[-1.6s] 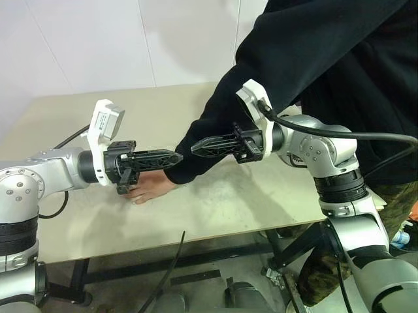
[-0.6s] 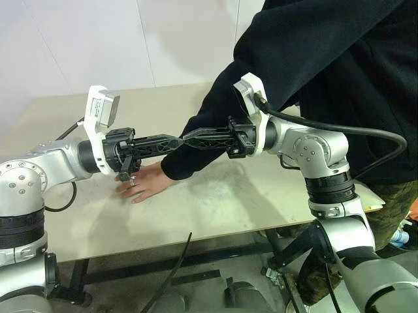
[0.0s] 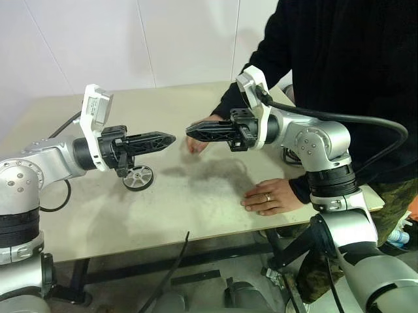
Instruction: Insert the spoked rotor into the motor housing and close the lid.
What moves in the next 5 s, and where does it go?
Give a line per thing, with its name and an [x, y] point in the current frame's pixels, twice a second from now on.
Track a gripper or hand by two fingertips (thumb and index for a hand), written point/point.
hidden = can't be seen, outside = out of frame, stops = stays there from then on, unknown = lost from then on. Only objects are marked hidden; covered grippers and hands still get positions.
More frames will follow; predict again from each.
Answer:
small metal ring: hidden hidden [187, 173] [203, 172] [222, 170] hidden [225, 168] stops
motor housing with lid: hidden hidden hidden hidden hidden [279, 126] [274, 123] hidden hidden [185, 157] [185, 157]
left gripper: [176, 138]/[174, 137] [178, 132]/[176, 131] [180, 127]/[178, 125] [186, 129]/[184, 127] [186, 135]/[185, 133] [186, 130]/[185, 128] [192, 139]/[191, 137] [200, 132]/[199, 130] [211, 135]/[209, 133] [213, 137]/[212, 135] [208, 131]/[207, 129]
right gripper: [185, 132]/[187, 129] [178, 131]/[179, 128] [170, 130]/[170, 127] [169, 122]/[170, 120] [175, 144]/[176, 142] [176, 157]/[177, 155] [166, 134]/[167, 132] [163, 129]/[164, 127] [162, 117]/[163, 115] [162, 115]/[163, 112] [159, 108]/[160, 105]
hand on the left: [198, 153]/[191, 153] [194, 163]/[187, 163] [191, 174]/[183, 173] [207, 173]/[200, 172] [226, 168]/[219, 167] [244, 157]/[235, 155] [287, 134]/[269, 130] [252, 137]/[235, 137] [252, 143]/[239, 146] [279, 129]/[267, 126] [286, 117]/[274, 117]
hand on the right: [257, 185]/[244, 195] [257, 183]/[244, 195] [256, 182]/[243, 194] [257, 182]/[243, 194] [256, 182]/[242, 194] [255, 182]/[241, 194] [254, 181]/[240, 194] [253, 181]/[240, 194] [253, 181]/[240, 194] [284, 169]/[274, 183] [414, 125]/[413, 140]

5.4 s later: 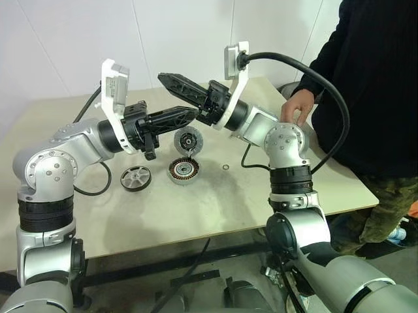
smartphone: hidden hidden [340, 16] [339, 14] [341, 18] [338, 15] [341, 16] [323, 14] stops
left gripper: [199, 112]/[197, 110] [199, 135]/[197, 133] [192, 90]/[190, 88] [191, 132]/[189, 131] [211, 138]/[210, 136] [204, 142]/[202, 141] [253, 146]/[252, 144] [253, 155]/[252, 153] [228, 156]/[226, 154] [211, 159]/[209, 157] [202, 160]/[201, 158]
right gripper: [158, 77]/[159, 74] [159, 67]/[161, 65] [169, 118]/[170, 116] [146, 100]/[147, 97] [145, 103]/[146, 100] [107, 113]/[108, 111] [150, 71]/[152, 69] [130, 57]/[131, 55] [111, 60]/[112, 57] [100, 60]/[101, 57] [106, 63]/[107, 61]
hand on the left: [300, 125]/[287, 128] [302, 119]/[295, 123] [327, 28]/[315, 38] [339, 9]/[320, 20] [351, 15]/[322, 28] [345, 10]/[318, 23] [354, 12]/[323, 23] [332, 8]/[305, 22] [331, 9]/[306, 22] [332, 12]/[307, 23] [336, 11]/[309, 22]
hand on the right: outside outside [376, 1]/[324, 23] [377, 1]/[328, 25] [380, 4]/[331, 31] [379, 7]/[330, 27] [383, 8]/[334, 27] [353, 5]/[317, 24] [356, 8]/[319, 26] [359, 11]/[321, 28] [361, 9]/[323, 26]

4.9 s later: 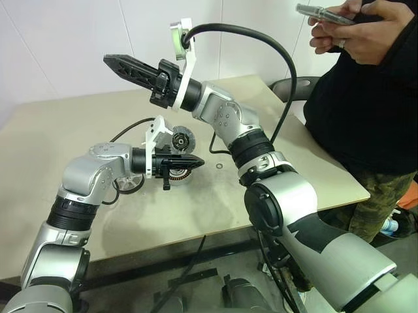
left gripper: [204, 163]/[203, 161] [194, 147]/[193, 145] [184, 130]/[183, 128] [181, 134]/[180, 132] [176, 141]/[175, 139] [175, 140]/[174, 138] [178, 128]/[177, 126] [176, 125]/[175, 123] [174, 127]/[173, 125] [179, 119]/[178, 117] [164, 93]/[163, 91]
right gripper: [103, 59]/[104, 56] [117, 81]/[119, 79] [131, 104]/[133, 101] [140, 126]/[142, 124] [139, 126]/[141, 123] [138, 124]/[139, 121] [138, 124]/[140, 122] [137, 113]/[139, 110] [134, 96]/[135, 93] [146, 108]/[148, 106] [140, 117]/[142, 114]
hand on the right: [362, 9]/[323, 26] [360, 10]/[322, 27] [358, 10]/[321, 27] [364, 11]/[324, 27] [364, 9]/[324, 25] [363, 8]/[323, 24] [363, 8]/[323, 24] [363, 9]/[323, 24] [363, 11]/[323, 26] [366, 12]/[324, 27] [366, 18]/[316, 29]

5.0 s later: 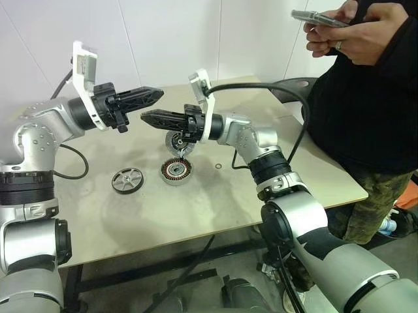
smartphone: [321, 19] [323, 17] [320, 18] [323, 22] [377, 56] hidden hidden hidden hidden hidden hidden
left gripper: [164, 93]/[163, 91] [181, 131]/[179, 130] [175, 78]/[174, 76] [184, 128]/[183, 127] [170, 108]/[169, 106] [181, 112]/[179, 110] [184, 117]/[183, 115] [160, 92]/[159, 90] [178, 127]/[177, 125] [162, 96]/[161, 94] [167, 120]/[166, 118]
right gripper: [140, 117]/[142, 114] [137, 88]/[138, 86] [145, 118]/[146, 116] [142, 108]/[143, 106] [143, 127]/[144, 125] [141, 122]/[142, 120] [146, 101]/[147, 99] [150, 96]/[152, 94] [147, 107]/[148, 105] [158, 143]/[159, 141] [153, 123]/[154, 120]
hand on the left: [340, 16]/[305, 28] [339, 15]/[306, 26] [336, 15]/[305, 28] [339, 17]/[310, 35] [384, 39]/[365, 57] outside outside outside outside outside outside

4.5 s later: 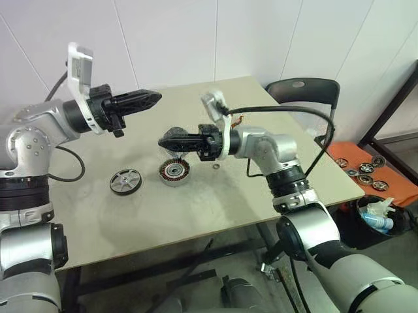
spoked rotor: [125, 182] [125, 182] [125, 182] [127, 182] [131, 180] [135, 179] [135, 179] [132, 178] [132, 178] stops
left gripper: [162, 96]/[161, 94] [167, 120]/[166, 118] [172, 144]/[170, 142] [165, 154]/[163, 153] [139, 157]/[138, 156] [114, 160]/[112, 159] [124, 154]/[122, 153] [134, 156]/[126, 148] [139, 158]/[129, 144] [156, 182]/[149, 162] [157, 179]/[150, 156]
right gripper: [158, 143]/[159, 141] [153, 123]/[154, 120] [147, 103]/[148, 100] [155, 98]/[157, 96] [182, 119]/[184, 117] [210, 140]/[211, 138] [205, 129]/[207, 127] [201, 135]/[204, 127] [196, 140]/[201, 125] [197, 170]/[197, 150] [196, 174]/[194, 152]

